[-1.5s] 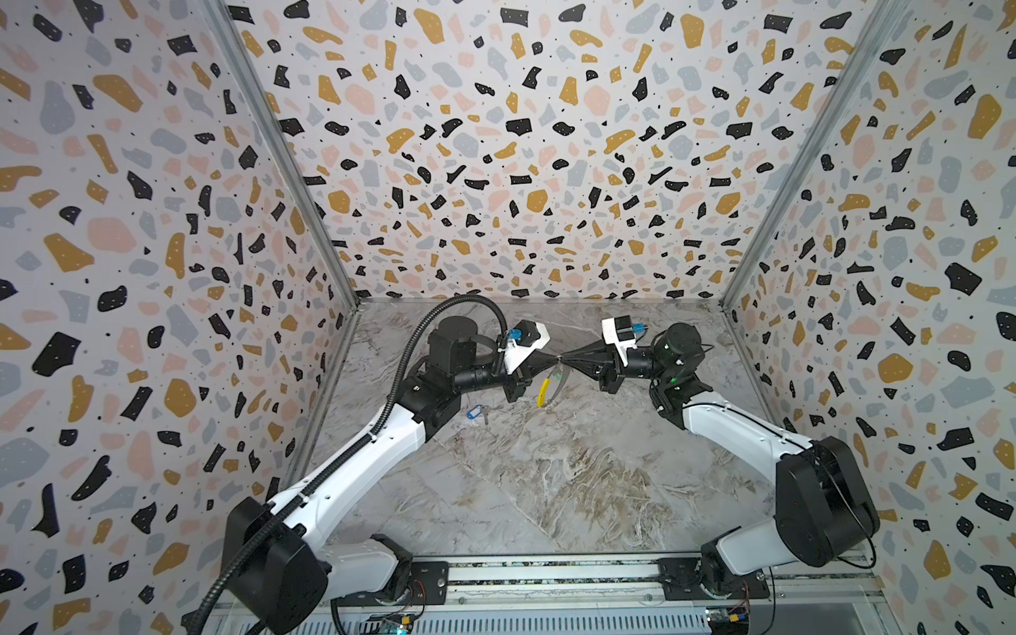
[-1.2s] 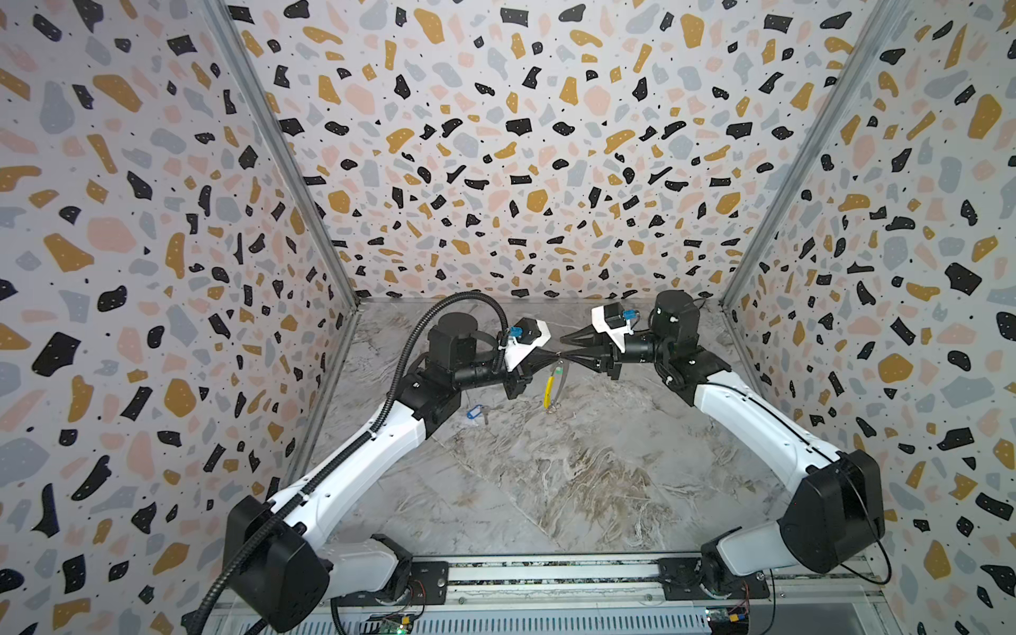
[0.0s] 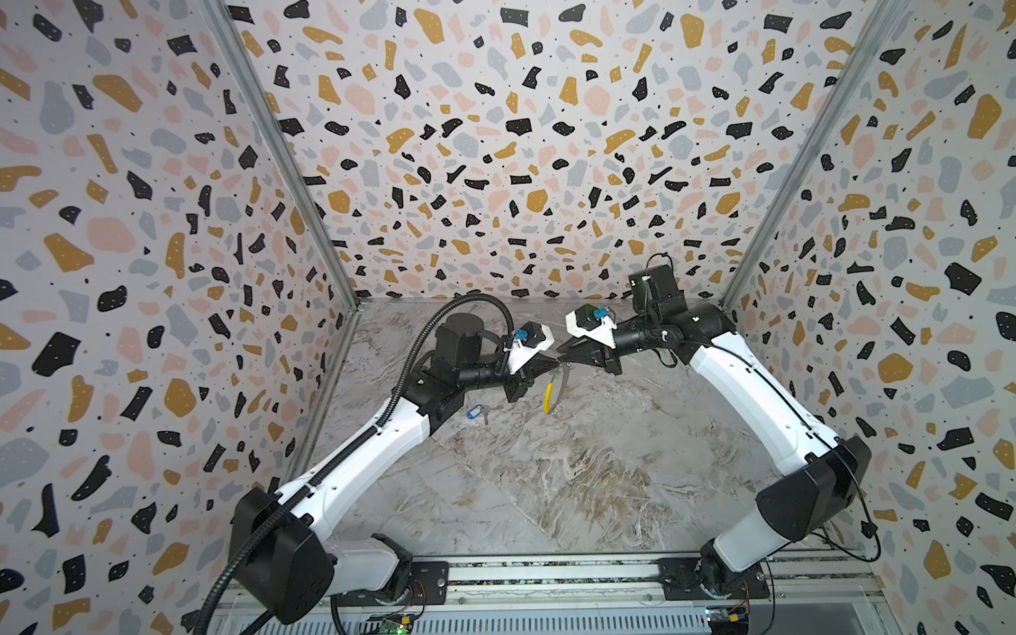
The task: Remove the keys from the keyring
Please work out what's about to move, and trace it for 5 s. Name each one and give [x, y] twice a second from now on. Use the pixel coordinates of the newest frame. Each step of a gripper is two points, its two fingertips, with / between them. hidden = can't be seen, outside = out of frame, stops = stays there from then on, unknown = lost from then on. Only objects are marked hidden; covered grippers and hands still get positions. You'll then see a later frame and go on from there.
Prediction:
robot's left gripper: [557, 364]/[557, 364] [558, 365]/[558, 365] [558, 364]/[558, 365] [545, 349]/[552, 365] [540, 362]/[547, 379] [546, 369]/[552, 387] [550, 377]/[553, 386] [552, 378]/[553, 383] [554, 379]/[554, 379] [556, 376]/[556, 376] [556, 368]/[557, 369]

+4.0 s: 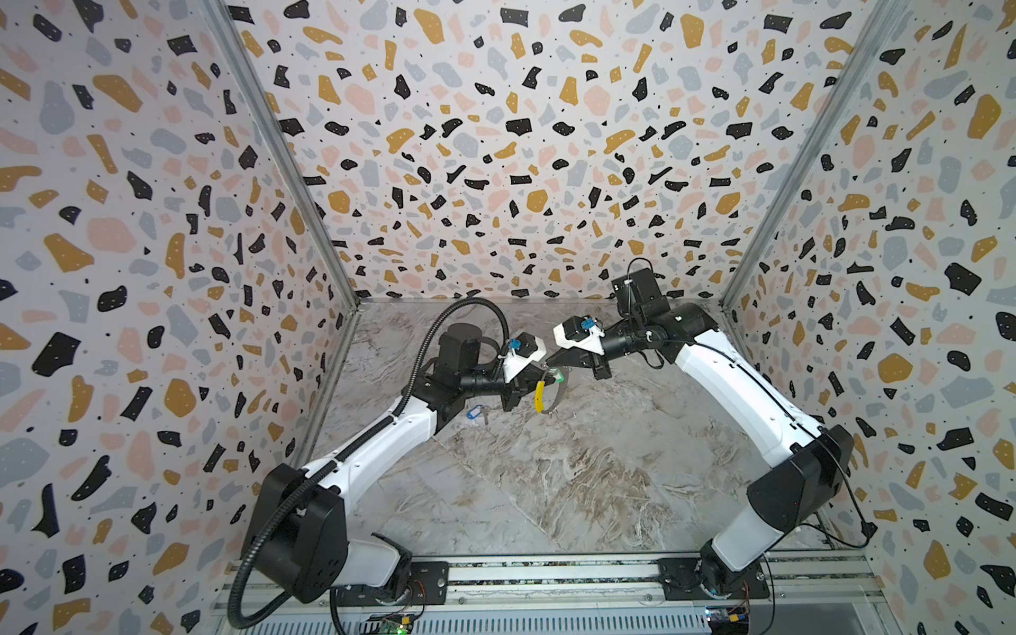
large metal keyring with yellow sleeve: [549, 389] [552, 384] [556, 379] [554, 378] [559, 377] [578, 378] [586, 387] [591, 398] stops
key with green tag: [556, 376] [557, 371] [559, 367] [561, 365] [552, 360] [538, 374] [526, 394] stops
robot's left gripper: [554, 379]/[554, 379] [556, 376]/[556, 376] [556, 368]/[557, 369] [559, 368]/[559, 369] [550, 362]/[550, 362] [535, 371]/[535, 372] [519, 395]/[520, 396] [516, 398]/[517, 399] [509, 369]/[526, 377] [488, 355]/[509, 363] [460, 348]/[488, 356]
robot's right gripper: [547, 361]/[547, 361] [553, 361]/[553, 361] [556, 354]/[556, 354] [551, 344]/[551, 344] [568, 342]/[569, 342] [582, 345]/[582, 345] [592, 361]/[592, 361] [598, 377]/[598, 377] [596, 384]/[596, 384] [590, 369]/[591, 367] [592, 367]/[612, 349]

